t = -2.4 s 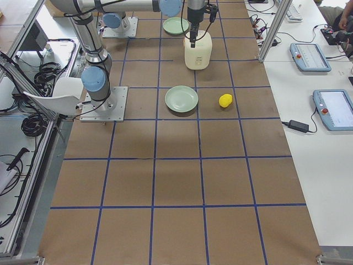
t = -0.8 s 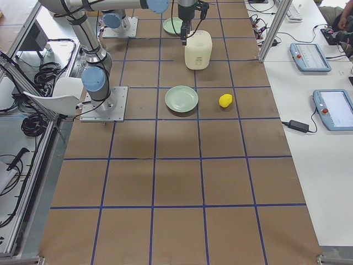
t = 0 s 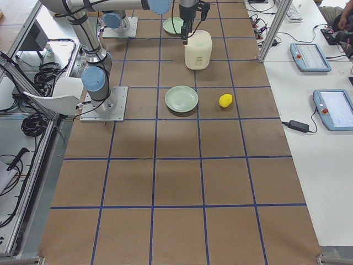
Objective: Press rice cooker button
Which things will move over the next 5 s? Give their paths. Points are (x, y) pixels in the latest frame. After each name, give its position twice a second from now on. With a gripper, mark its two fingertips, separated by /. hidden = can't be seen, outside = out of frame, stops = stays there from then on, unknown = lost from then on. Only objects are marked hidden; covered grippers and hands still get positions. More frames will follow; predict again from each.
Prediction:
robot's right gripper: (190, 33)/(186, 44) (194, 36)/(192, 42) (194, 41)/(194, 41) (195, 42)/(195, 42) (196, 39)/(196, 39) (197, 39)/(197, 39) (197, 38)/(197, 38) (198, 38)/(198, 38) (199, 39)/(199, 39) stops

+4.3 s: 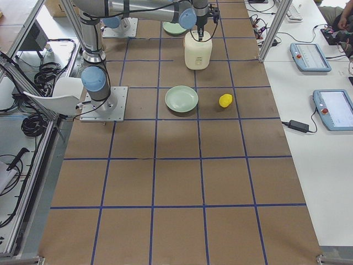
cream rice cooker: (198, 50) (198, 50) (198, 50) (198, 50) (198, 50) (198, 50) (198, 50) (198, 48) (198, 45) stops
robot's right gripper: (200, 40)/(200, 40) (200, 41)/(200, 41) (200, 42)/(200, 42) (200, 43)/(200, 43) (200, 44)/(200, 44) (199, 45)/(199, 45) (199, 42)/(199, 42) (201, 33)/(202, 40) (211, 34)/(211, 46) (204, 34)/(204, 46) (195, 33)/(195, 45)

